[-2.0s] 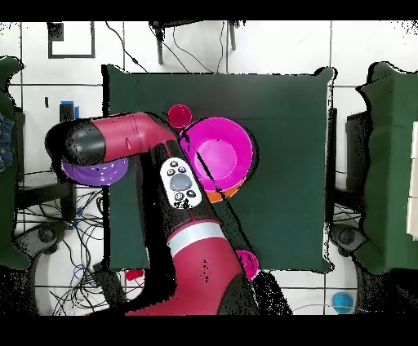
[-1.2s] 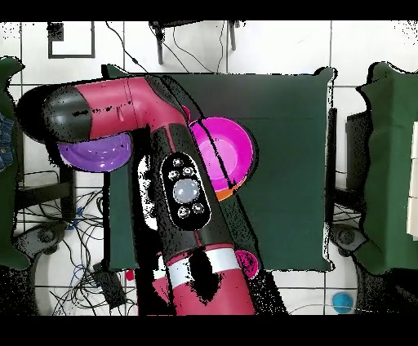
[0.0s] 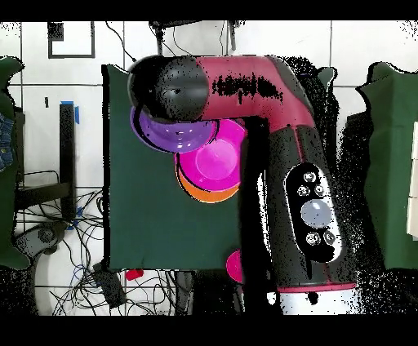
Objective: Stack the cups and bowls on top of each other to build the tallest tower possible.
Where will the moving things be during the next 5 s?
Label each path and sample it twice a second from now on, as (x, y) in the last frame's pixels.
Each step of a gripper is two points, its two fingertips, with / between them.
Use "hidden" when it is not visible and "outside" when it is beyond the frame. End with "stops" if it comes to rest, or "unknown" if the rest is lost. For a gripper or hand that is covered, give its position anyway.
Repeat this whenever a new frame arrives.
purple bowl: (174, 112) (188, 112) (179, 114) (184, 124) (195, 126) (201, 128) (199, 130) (199, 134) (202, 139) (205, 143) (205, 145)
gripper: (183, 93)/(183, 93) (196, 92)/(196, 92) (188, 95)/(188, 95) (189, 105)/(189, 105) (204, 107)/(204, 107) (210, 107)/(210, 107) (206, 109)/(206, 109) (207, 115)/(207, 115) (208, 121)/(208, 121) (209, 123)/(209, 123) (210, 125)/(210, 125)

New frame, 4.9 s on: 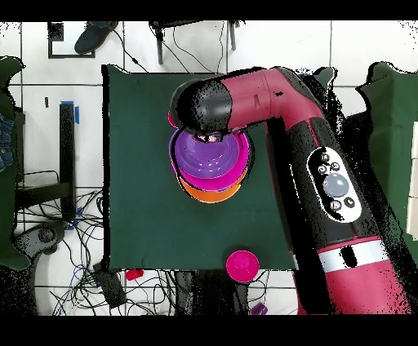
gripper: (210, 125)/(210, 125) (210, 127)/(210, 127) (209, 124)/(209, 124) (205, 131)/(208, 115) (205, 129)/(207, 113) (206, 130)/(208, 114) (205, 130)/(207, 114) (205, 130)/(207, 114) (205, 129)/(206, 114) (201, 112)/(203, 95) (184, 95)/(187, 78)

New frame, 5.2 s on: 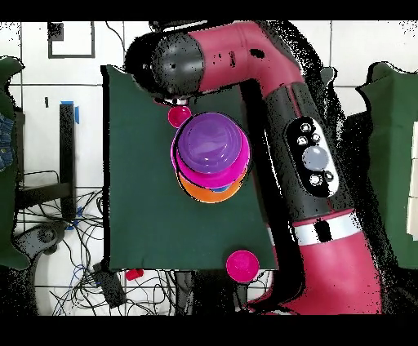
gripper: (174, 94)/(176, 76) (152, 106)/(155, 90) (150, 114)/(158, 101) (165, 109)/(177, 100) (180, 105)/(193, 100) (186, 103)/(199, 98) (182, 109)/(195, 105) (174, 113)/(187, 109) (167, 115)/(180, 111) (166, 111)/(179, 107) (157, 100)/(171, 96)

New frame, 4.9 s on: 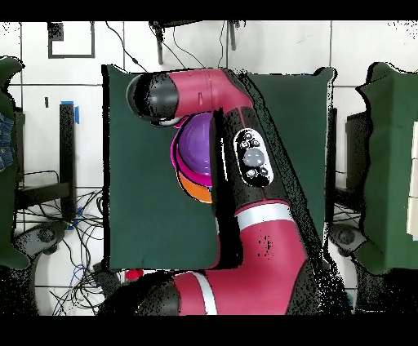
gripper: (159, 102)/(173, 97) (153, 102)/(167, 97) (161, 101)/(175, 97) (168, 97)/(181, 93) (169, 106)/(181, 103) (168, 111)/(180, 108) (168, 113)/(180, 110) (168, 113)/(180, 110) (167, 111)/(180, 108) (166, 108)/(179, 105) (163, 111)/(176, 108)

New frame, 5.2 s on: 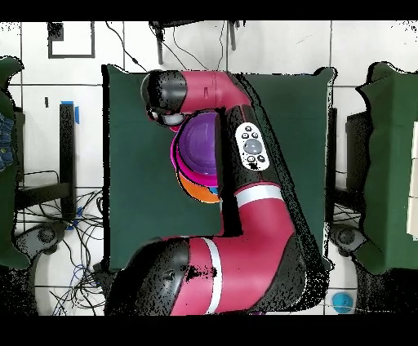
gripper: (162, 113)/(175, 110) (160, 117)/(173, 114) (160, 116)/(172, 113) (159, 114)/(172, 110) (157, 119)/(170, 115) (160, 124)/(172, 121) (165, 131)/(177, 128) (166, 135)/(177, 131) (164, 137)/(176, 134) (170, 131)/(170, 131) (170, 131)/(170, 131)

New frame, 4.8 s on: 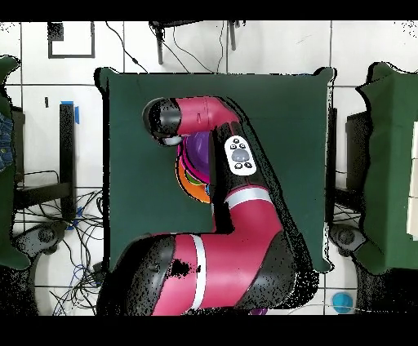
gripper: (170, 130)/(170, 130) (170, 130)/(170, 130) (169, 125)/(169, 125) (162, 104)/(162, 104) (161, 89)/(161, 89) (169, 82)/(169, 82) (181, 85)/(181, 85) (191, 86)/(191, 86) (201, 97)/(201, 97) (211, 99)/(211, 99) (216, 102)/(216, 102)

